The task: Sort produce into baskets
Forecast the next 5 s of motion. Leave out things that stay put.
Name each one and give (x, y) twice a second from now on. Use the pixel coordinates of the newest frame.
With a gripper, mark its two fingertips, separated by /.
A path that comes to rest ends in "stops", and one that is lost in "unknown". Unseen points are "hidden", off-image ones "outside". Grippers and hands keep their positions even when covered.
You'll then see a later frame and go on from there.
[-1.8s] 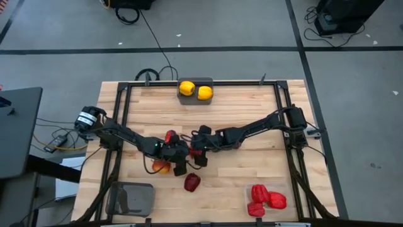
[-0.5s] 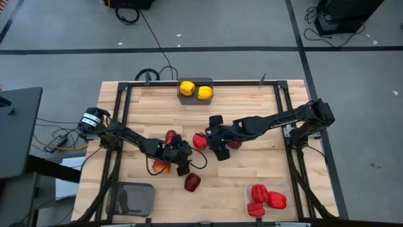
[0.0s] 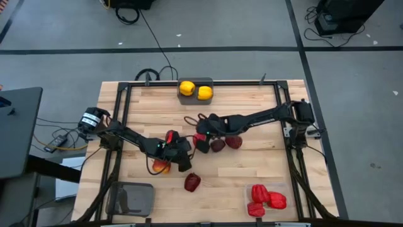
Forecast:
red bell pepper: (200, 141) (199, 140) (205, 141) (218, 148) (245, 169) (273, 192) (275, 189) (278, 186) stops
dark purple fruit: (217, 145) (217, 145) (222, 149) (226, 152) stops
robot's left gripper: (188, 144)/(192, 154) (191, 142)/(195, 152) (194, 141)/(198, 151) (188, 141)/(193, 151) (193, 141)/(198, 150) (195, 141)/(200, 150) (196, 140)/(201, 149) (192, 136)/(196, 146) (199, 131)/(203, 142) (193, 124)/(198, 134) (173, 124)/(180, 132)
robot's right gripper: (195, 140)/(202, 127) (195, 143)/(203, 131) (198, 147)/(204, 137) (209, 147)/(214, 137) (240, 178)/(243, 165) (268, 197)/(272, 184) (269, 191)/(277, 175) (257, 175)/(265, 160) (238, 136)/(249, 124) (224, 130)/(230, 120) (220, 136)/(225, 127)

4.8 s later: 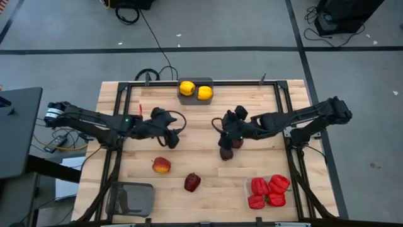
robot's left gripper: (178, 120)/(184, 129) (170, 130)/(180, 136) (168, 135)/(181, 142) (167, 133)/(175, 138) (151, 158)/(156, 169) (136, 189)/(140, 202) (137, 185)/(143, 202) (153, 165)/(156, 182) (164, 155)/(162, 171) (166, 156)/(161, 172) (162, 154)/(160, 167)
robot's right gripper: (217, 131)/(222, 122) (224, 140)/(230, 131) (218, 142)/(224, 131) (219, 146)/(225, 135) (220, 147)/(226, 136) (220, 148)/(225, 138) (220, 151)/(226, 140) (220, 150)/(226, 139) (222, 150)/(228, 140) stops

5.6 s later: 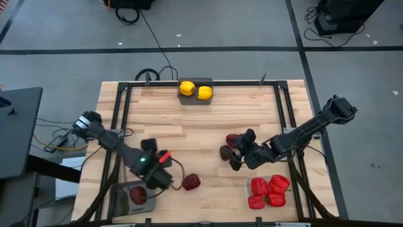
dark red apple: (138, 195) hidden hidden hidden hidden (144, 190) stops
dark red apple: (234, 141) (234, 141) (234, 141) (234, 141) (234, 141) (234, 141) (233, 140) (219, 150) (210, 157) (211, 156) (191, 158)
dark purple fruit: (226, 153) (226, 153) (226, 153) (226, 153) (226, 153) (226, 153) (226, 153) (223, 157) stops
robot's left gripper: (156, 152)/(158, 168) (129, 185)/(132, 202) (115, 183)/(121, 200) (125, 174)/(129, 192) (143, 171)/(148, 189) (163, 153)/(170, 171) (168, 148)/(176, 164) (180, 144)/(188, 162) (203, 149)/(206, 170) (207, 145)/(211, 162) (196, 143)/(198, 155)
robot's right gripper: (224, 150)/(230, 140) (225, 154)/(230, 144) (222, 161)/(225, 148) (224, 160)/(225, 146) (234, 148)/(238, 136) (235, 148)/(240, 134) (234, 145)/(238, 135) (215, 155)/(214, 142) (214, 163)/(212, 147) stops

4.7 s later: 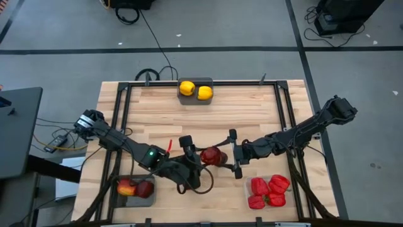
dark red apple: (211, 156) (178, 159) (149, 189) (136, 197) (134, 198) (133, 198) (134, 198) (135, 198) (135, 198) (135, 198) hidden
dark red apple: (191, 182) (191, 182) (191, 182) (191, 182) (191, 182) (191, 182) (191, 182) (191, 182) (188, 181) (167, 183) (142, 189)
robot's left gripper: (207, 148)/(210, 160) (180, 148)/(182, 160) (143, 184)/(147, 196) (126, 194)/(132, 208) (114, 184)/(122, 200) (155, 167)/(161, 183) (189, 168)/(191, 185) (192, 171)/(193, 187) (194, 176)/(195, 189) (165, 177)/(167, 190) (139, 183)/(143, 197)
robot's right gripper: (215, 166)/(213, 148) (216, 160)/(218, 143) (218, 163)/(219, 147) (218, 165)/(218, 149) (218, 164)/(218, 148) (221, 169)/(220, 154) stops

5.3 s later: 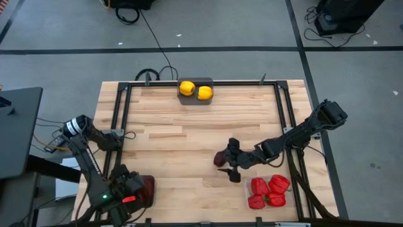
dark purple fruit: (220, 159) (220, 159) (220, 159) (220, 159) (219, 158) (219, 158) (203, 158) (158, 185) hidden hidden hidden
robot's left gripper: (135, 178)/(141, 192) (135, 168)/(143, 184) (174, 155)/(180, 172) (209, 144)/(215, 159) (219, 146)/(226, 159) (219, 151)/(224, 163) (206, 153)/(209, 163) (160, 180)/(164, 191) (144, 185)/(148, 196) (143, 178)/(149, 194) (159, 165)/(166, 181)
robot's right gripper: (218, 170)/(218, 155) (218, 170)/(218, 155) (217, 167)/(218, 152) (225, 148)/(231, 135) (228, 146)/(235, 133) (227, 147)/(234, 134) (229, 148)/(235, 135) (229, 147)/(235, 135) (227, 144)/(234, 132) (224, 146)/(231, 134) (223, 148)/(228, 135)

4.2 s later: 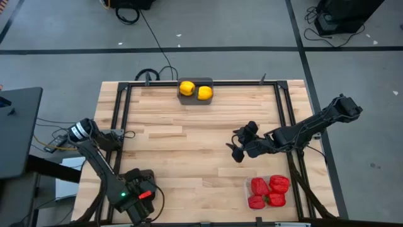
robot's left gripper: (145, 184)/(149, 197) (145, 175)/(153, 191) (168, 163)/(173, 176) (188, 143)/(191, 150) (198, 140)/(200, 146) (176, 125)/(177, 131) (165, 127)/(166, 133) (165, 128)/(166, 134) (165, 127)/(166, 132) (164, 122)/(165, 127) (160, 120)/(161, 125)
robot's right gripper: (226, 144)/(233, 132) (224, 146)/(230, 134) (223, 154)/(224, 142) (231, 153)/(231, 153) (238, 158)/(238, 158) (246, 143)/(246, 143) (250, 139)/(250, 138) (251, 134)/(251, 134) (250, 130)/(250, 130) (253, 125)/(253, 124) (252, 123)/(252, 123)

